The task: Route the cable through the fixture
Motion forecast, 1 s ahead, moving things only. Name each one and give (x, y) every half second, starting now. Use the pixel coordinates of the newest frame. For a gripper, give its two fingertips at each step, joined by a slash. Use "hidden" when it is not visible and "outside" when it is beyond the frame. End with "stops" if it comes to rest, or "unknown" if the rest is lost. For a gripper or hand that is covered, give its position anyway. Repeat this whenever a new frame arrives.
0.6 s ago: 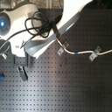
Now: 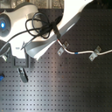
robot's right gripper: (28, 40)/(28, 39) (29, 45)/(29, 44) (27, 46)/(28, 45)

